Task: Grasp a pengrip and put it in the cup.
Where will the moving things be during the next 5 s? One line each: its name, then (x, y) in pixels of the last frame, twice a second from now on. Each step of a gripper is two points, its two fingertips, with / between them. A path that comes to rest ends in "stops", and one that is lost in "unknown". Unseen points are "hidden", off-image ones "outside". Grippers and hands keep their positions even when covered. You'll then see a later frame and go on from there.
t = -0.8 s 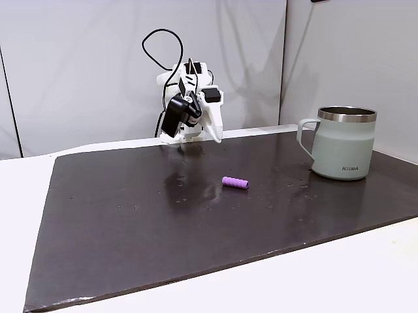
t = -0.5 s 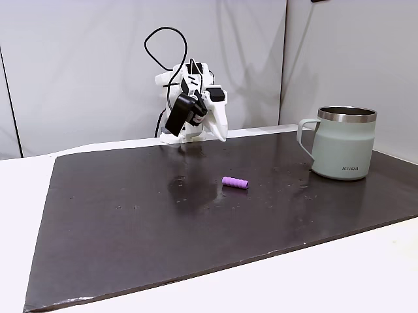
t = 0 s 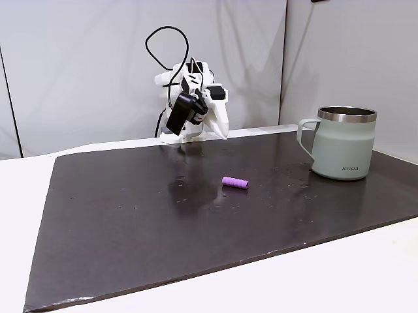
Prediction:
purple pen grip: (235, 183) (235, 183) (235, 183) (235, 183) (235, 183) (235, 183) (238, 177) (255, 119) (300, 74) (323, 82) (342, 89)
white robot gripper: (226, 138)/(224, 138) (222, 147)/(221, 145) (219, 156)/(217, 153) (234, 148)/(233, 144) (238, 162)/(236, 157) (231, 188)/(232, 179) (234, 181)/(233, 175) (251, 123)/(249, 118) (299, 77)/(290, 74) (325, 84)/(314, 83) (346, 89)/(333, 91)

